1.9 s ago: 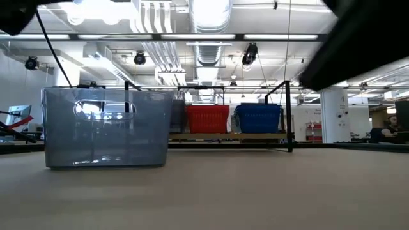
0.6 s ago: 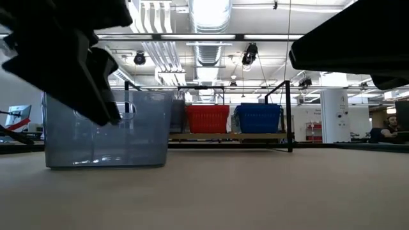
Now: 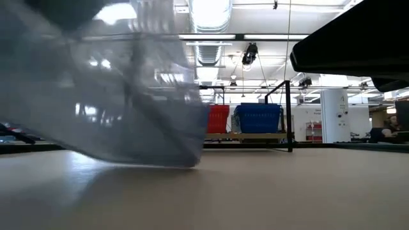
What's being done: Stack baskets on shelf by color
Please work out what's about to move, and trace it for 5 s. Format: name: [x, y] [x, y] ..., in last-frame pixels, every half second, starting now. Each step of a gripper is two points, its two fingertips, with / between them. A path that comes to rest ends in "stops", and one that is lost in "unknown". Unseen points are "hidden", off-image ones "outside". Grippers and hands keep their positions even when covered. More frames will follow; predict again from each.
translucent gray plastic basket: [102, 80] [167, 0] [169, 18] [163, 77] [162, 90] [159, 96] [158, 105] stops
robot's left gripper: [51, 30]/[49, 28] outside [175, 16]/[175, 16] [168, 75]/[168, 75] [165, 83]/[165, 83] [163, 79]/[162, 81] [138, 56]/[138, 54] [93, 21]/[80, 4] [100, 12]/outside [88, 38]/[83, 30] [91, 39]/[88, 35]
robot's right gripper: [276, 87]/[276, 89] [276, 87]/[276, 89] [276, 87]/[276, 89] [276, 87]/[275, 89] [276, 87]/[275, 89] [276, 87]/[275, 89] [299, 99]/[295, 101] [314, 86]/[311, 89] [305, 52]/[303, 54] [319, 46]/[317, 48] [323, 57]/[323, 57]

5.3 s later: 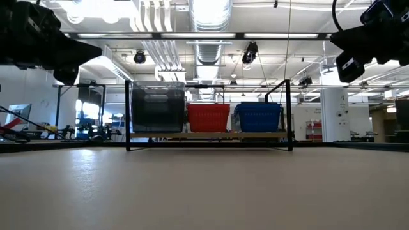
robot's left gripper: [98, 54]/[98, 54] [106, 67]/[106, 67] [107, 76]/[107, 76] [108, 76]/[108, 76] [108, 83]/[108, 83] [109, 84]/[109, 84] [105, 73]/[105, 73] [100, 61]/[100, 61] stops
robot's right gripper: [324, 64]/[324, 64] [325, 78]/[325, 78] [325, 68]/[325, 68] [317, 73]/[317, 73] [317, 75]/[317, 75] stops

